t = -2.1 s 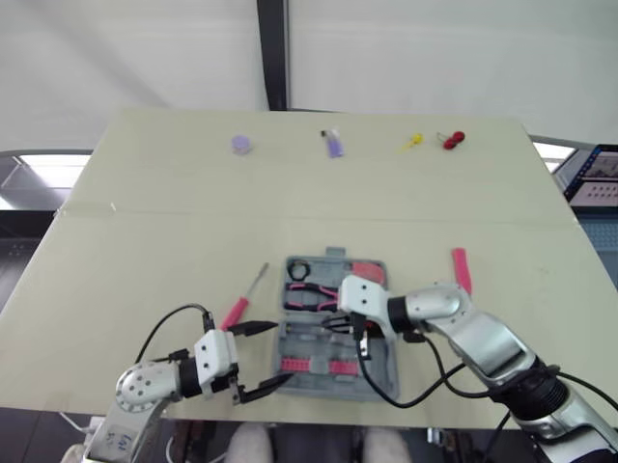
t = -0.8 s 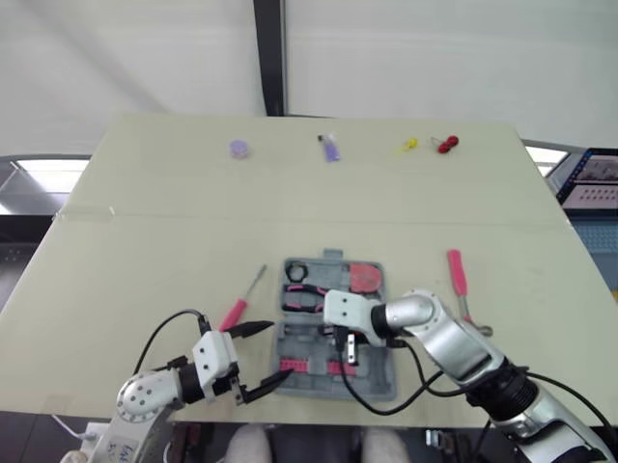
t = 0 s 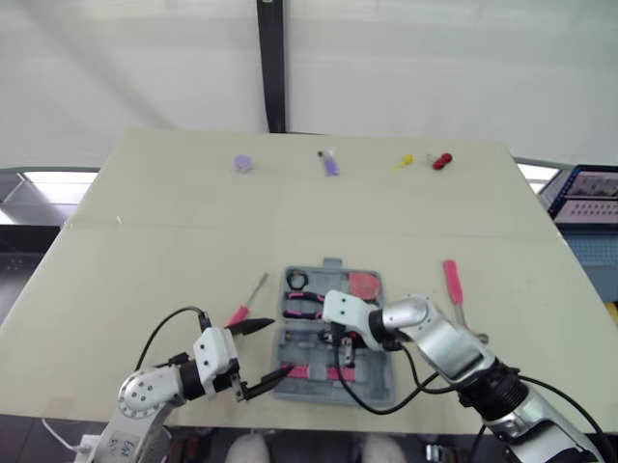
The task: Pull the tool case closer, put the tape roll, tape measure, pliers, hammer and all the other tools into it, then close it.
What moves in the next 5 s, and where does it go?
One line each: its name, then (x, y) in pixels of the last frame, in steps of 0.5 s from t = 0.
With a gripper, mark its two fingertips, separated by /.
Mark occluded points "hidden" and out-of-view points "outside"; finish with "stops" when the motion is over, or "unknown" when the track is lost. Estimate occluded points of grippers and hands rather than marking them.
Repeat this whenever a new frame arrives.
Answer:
pink-handled hammer: (459, 304) (462, 297) (465, 292) (465, 292) (465, 292) (465, 292) (467, 293) (469, 294) (470, 295) (469, 294) (463, 291)
left gripper: (276, 320)/(295, 366) (277, 320)/(295, 365) (277, 320)/(295, 365) (277, 320)/(295, 365) (277, 320)/(296, 365) (279, 320)/(298, 365) (273, 310)/(294, 353) (264, 295)/(286, 335) (255, 280)/(278, 316) (172, 262)/(205, 285) (61, 264)/(107, 270)
right gripper: (318, 334)/(319, 339) (318, 318)/(319, 322) (327, 311)/(328, 315) (325, 332)/(326, 337) (323, 331)/(324, 336) (325, 329)/(326, 334) (334, 316)/(334, 321) (348, 296)/(347, 302) (362, 276)/(361, 283) (461, 275)/(443, 285) (593, 288)/(549, 293)

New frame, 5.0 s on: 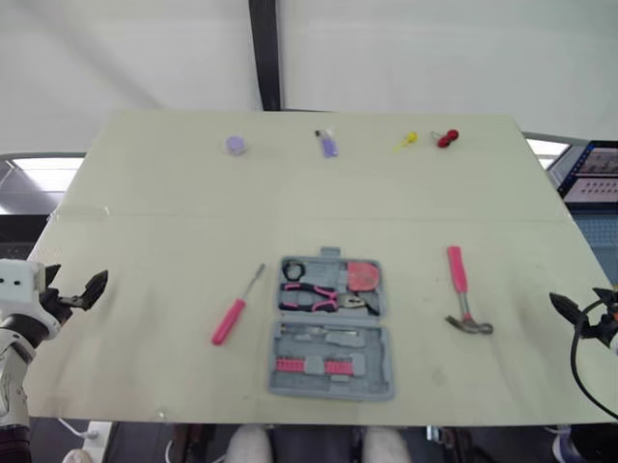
pink-handled hammer: (463, 291) (463, 291) (468, 293) (472, 295) (472, 295) (468, 293) (432, 287) (368, 308) (347, 329) (340, 339) (335, 344)
left gripper: (61, 264)/(107, 270) (177, 227)/(210, 250) (327, 258)/(330, 310) (364, 268)/(370, 321) (369, 269)/(375, 321) (369, 269)/(375, 321) (316, 273)/(328, 324) (255, 307)/(278, 353) (228, 332)/(259, 373) stops
right gripper: (593, 288)/(549, 293) (561, 277)/(520, 281) (497, 294)/(483, 297) (478, 311)/(470, 326) (470, 313)/(465, 326) (469, 314)/(467, 324) (446, 303)/(442, 314) (394, 310)/(389, 320) (372, 327)/(369, 336) (364, 337)/(362, 346) (358, 342)/(356, 351)

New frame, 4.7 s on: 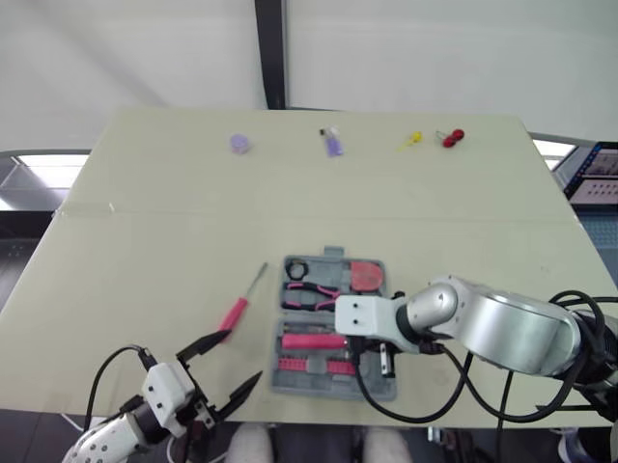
left gripper: (233, 330)/(263, 370) (232, 331)/(262, 372) (230, 332)/(260, 373) (228, 331)/(259, 370) (228, 330)/(259, 368) (227, 329)/(259, 367) (226, 328)/(258, 366) (229, 325)/(260, 363) (231, 322)/(262, 360) stops
right gripper: (361, 341)/(359, 350) (356, 343)/(354, 352) (352, 345)/(350, 353) (352, 345)/(350, 354) (351, 345)/(350, 354) (351, 345)/(350, 355) (355, 339)/(354, 363) (345, 340)/(344, 357) (334, 341)/(333, 352) (325, 343)/(324, 348) (325, 346)/(324, 351)

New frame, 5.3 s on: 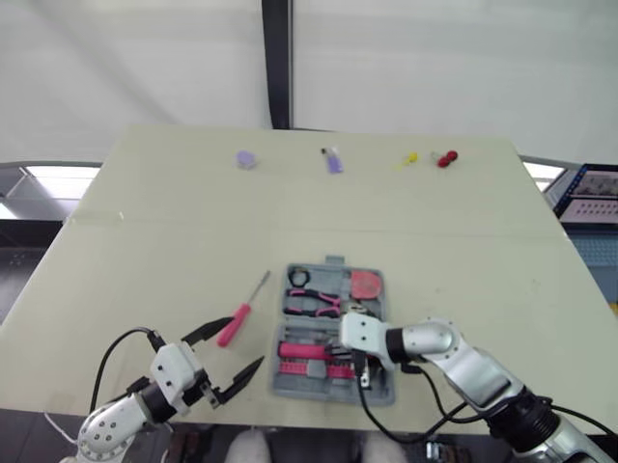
left gripper: (236, 317)/(265, 356) (210, 297)/(241, 328) (141, 265)/(178, 281) (83, 272)/(130, 276) (101, 267)/(145, 272) (113, 269)/(156, 275) (125, 272)/(167, 278) (143, 276)/(185, 284) (165, 282)/(205, 292) (189, 292)/(220, 300) (213, 302)/(236, 309)
right gripper: (324, 348)/(324, 353) (368, 322)/(359, 331) (475, 274)/(446, 290) (554, 295)/(513, 299) (551, 289)/(510, 295) (541, 285)/(501, 292) (530, 280)/(491, 289) (503, 274)/(469, 287) (465, 269)/(438, 287) (428, 265)/(408, 292) (391, 260)/(378, 298)

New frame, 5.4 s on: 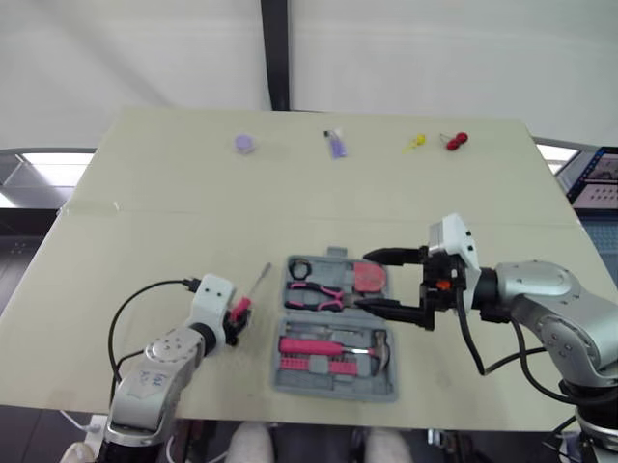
pink-handled screwdriver: (244, 303) (266, 317) (289, 332) (303, 346) (313, 360) (323, 374) (329, 378) (334, 380) stops
left gripper: (232, 311)/(248, 315) (255, 318)/(266, 330) (278, 326)/(284, 344) (293, 337)/(295, 358) (300, 350)/(303, 371) (308, 363)/(311, 384) (314, 367)/(317, 388) (319, 368)/(323, 389) (321, 369)/(324, 389) (323, 369)/(326, 390) (323, 367)/(327, 397)
right gripper: (362, 257)/(353, 303) (386, 274)/(381, 324) (410, 292)/(409, 345) (416, 304)/(416, 360) (410, 313)/(410, 371) (405, 321)/(403, 381) (407, 327)/(405, 387) (410, 333)/(409, 392) stops

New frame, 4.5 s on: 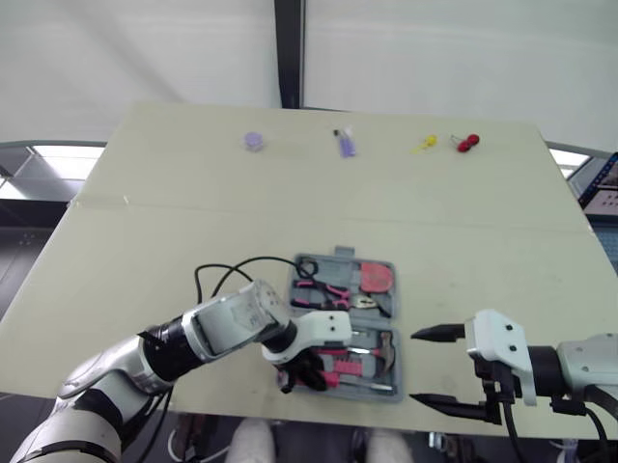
left gripper: (323, 369)/(326, 390) (323, 367)/(327, 397) (324, 365)/(328, 404) (325, 352)/(328, 384) (329, 360)/(330, 370) (328, 370)/(329, 374) (328, 372)/(329, 377) (328, 372)/(329, 377) (314, 335)/(317, 360) (219, 287)/(237, 317) (172, 277)/(197, 297)
right gripper: (410, 337)/(408, 395) (409, 337)/(408, 396) (408, 337)/(408, 396) (411, 333)/(410, 392) (414, 328)/(413, 386) (415, 327)/(413, 385) (417, 327)/(415, 385) (420, 327)/(418, 384) (439, 318)/(429, 363) (488, 303)/(465, 326) (513, 294)/(484, 311)

